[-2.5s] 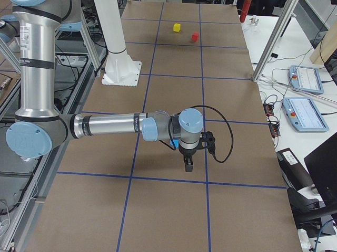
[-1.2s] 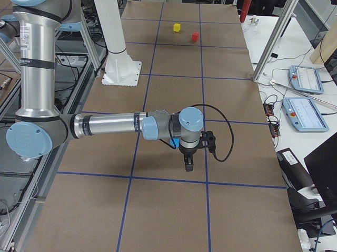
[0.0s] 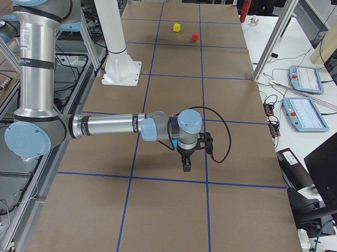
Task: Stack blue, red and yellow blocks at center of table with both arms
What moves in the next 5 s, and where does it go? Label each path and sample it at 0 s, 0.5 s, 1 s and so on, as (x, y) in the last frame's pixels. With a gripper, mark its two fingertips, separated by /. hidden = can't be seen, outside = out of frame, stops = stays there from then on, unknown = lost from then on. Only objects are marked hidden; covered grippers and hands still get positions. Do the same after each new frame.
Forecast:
blue block: (176, 142) (176, 142) (176, 142) (176, 142) (176, 142) (176, 142) (176, 142) (177, 142) (182, 127) (186, 103) (186, 84)
robot's right gripper: (183, 151)/(185, 168) (180, 140)/(183, 156) (179, 129)/(178, 143) (177, 129)/(174, 142) (176, 130)/(172, 143) (177, 133)/(173, 145) (177, 134)/(172, 146) (177, 138)/(173, 146) (181, 126)/(178, 133) (185, 100)/(184, 107) (185, 77)/(184, 83)

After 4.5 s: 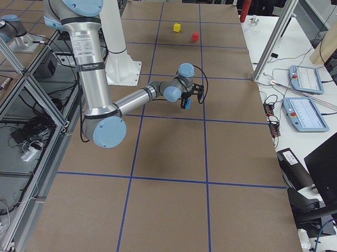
blue block: (186, 103) (186, 84) (186, 73) stops
robot's left gripper: outside outside outside outside outside outside outside outside outside/(190, 0) (192, 8)/(190, 12) (191, 21)/(188, 25)
robot's right gripper: (185, 100)/(184, 107) (185, 77)/(184, 83) (186, 71)/(186, 76) (185, 74)/(185, 79) (185, 74)/(185, 79) (185, 74)/(185, 78) (185, 73)/(185, 78) (185, 72)/(185, 78) (185, 68)/(185, 76) (186, 66)/(185, 75) (186, 73)/(185, 82)

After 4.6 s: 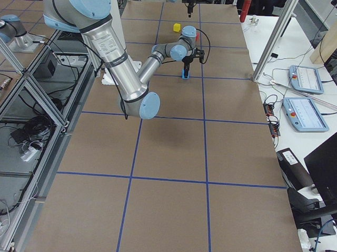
red block: (195, 37) (195, 37) (195, 37) (195, 37) (195, 37) (195, 37) (195, 37) (195, 38) (194, 38) (192, 50) (189, 63)
robot's left gripper: (192, 12)/(190, 16) (192, 23)/(188, 28) (196, 30)/(192, 35) (196, 32)/(192, 36) (197, 33)/(194, 38) (197, 34)/(194, 38) (195, 35)/(194, 38) (197, 30)/(196, 33) (195, 34)/(195, 37) (190, 52)/(189, 56) (188, 62)/(188, 67)
robot's right gripper: (187, 68)/(186, 77) (186, 74)/(185, 84) (186, 77)/(185, 87) (186, 78)/(185, 88) (186, 79)/(185, 88) (186, 79)/(185, 89) (186, 80)/(185, 89) (187, 80)/(186, 89) (191, 87)/(191, 98) (194, 105)/(194, 117) (194, 111)/(194, 124)

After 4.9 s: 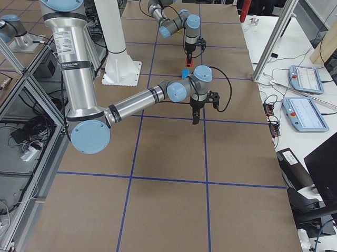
red block: (189, 62) (189, 65) (188, 67) (188, 68) stops
robot's left gripper: (188, 61)/(188, 66) (188, 65)/(188, 69) (188, 65)/(188, 70) (187, 66)/(187, 70) stops

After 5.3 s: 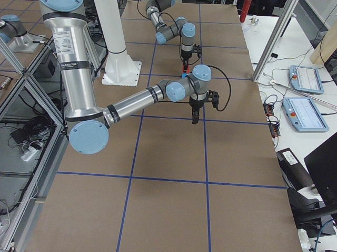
robot's left gripper: (185, 67)/(185, 72) (185, 67)/(185, 72) (185, 66)/(185, 72) (187, 59)/(186, 67) (182, 43)/(181, 49) (175, 32)/(172, 37) (179, 23)/(176, 28) (182, 20)/(178, 25) (182, 21)/(178, 27) (180, 23)/(177, 28) (181, 24)/(177, 29)

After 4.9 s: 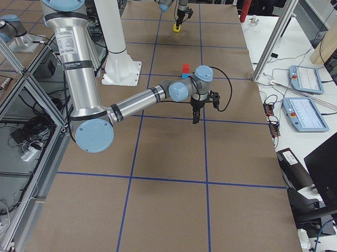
yellow block: (177, 27) (177, 27) (177, 27) (178, 28) (181, 31) (184, 34) (187, 41) (189, 56) (187, 60) stops
robot's left gripper: (180, 24)/(177, 29) (181, 25)/(178, 30) (180, 25)/(177, 29) (179, 25)/(176, 29) (178, 27)/(177, 29) (184, 29)/(183, 31) (187, 39)/(187, 42) (190, 55)/(190, 59) (188, 59)/(188, 63) stops

